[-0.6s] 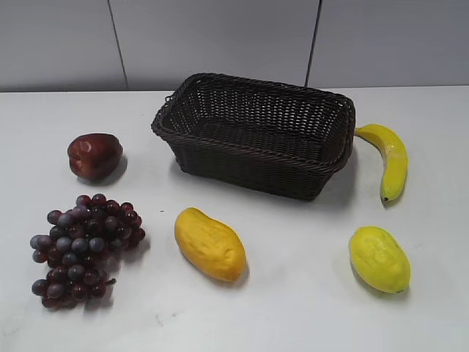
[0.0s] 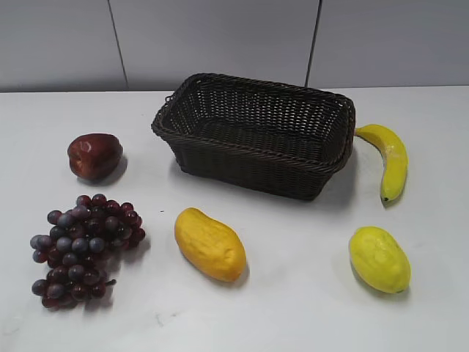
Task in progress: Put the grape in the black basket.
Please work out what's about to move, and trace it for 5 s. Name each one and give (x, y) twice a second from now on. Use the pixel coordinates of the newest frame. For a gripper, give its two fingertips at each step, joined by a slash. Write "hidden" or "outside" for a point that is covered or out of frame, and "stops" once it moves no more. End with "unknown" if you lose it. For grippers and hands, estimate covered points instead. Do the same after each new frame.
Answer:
bunch of purple grapes: (86, 249) (86, 249) (86, 249) (94, 249) (106, 228) (128, 137) (150, 47) (210, 63) (236, 123) (238, 128) (238, 128)
robot's left gripper: outside outside outside/(21, 206) (54, 241)/(75, 259) (68, 253)/(73, 257) (56, 122)/(60, 125) outside (204, 48)/(208, 50) (202, 73)/(235, 92) (97, 31)/(131, 38) outside

